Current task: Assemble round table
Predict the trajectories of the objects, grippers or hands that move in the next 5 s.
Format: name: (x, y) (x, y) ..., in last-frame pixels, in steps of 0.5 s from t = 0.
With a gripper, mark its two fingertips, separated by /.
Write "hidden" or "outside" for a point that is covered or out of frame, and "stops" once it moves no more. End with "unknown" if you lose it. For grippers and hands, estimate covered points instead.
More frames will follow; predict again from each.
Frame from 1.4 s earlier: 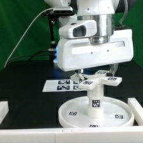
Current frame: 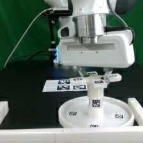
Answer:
gripper: (88, 82)/(103, 84) (91, 82)/(100, 84) (89, 74)/(107, 76) (84, 74)/(109, 71) (85, 76)/(109, 71) (89, 77)/(108, 72) (87, 81)/(107, 76) (89, 82)/(105, 78) (88, 82)/(104, 80) (88, 80)/(104, 81) (91, 79)/(101, 82)

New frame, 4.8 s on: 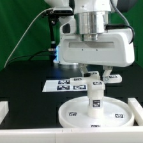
gripper: (89, 80)/(103, 82) (93, 79)/(98, 83) (92, 73)/(104, 77) (85, 74)/(109, 74) (85, 75)/(110, 72) (85, 77)/(109, 73) (85, 82)/(109, 79) (88, 82)/(104, 80) (88, 83)/(105, 82) (89, 82)/(103, 83) (91, 81)/(101, 84)

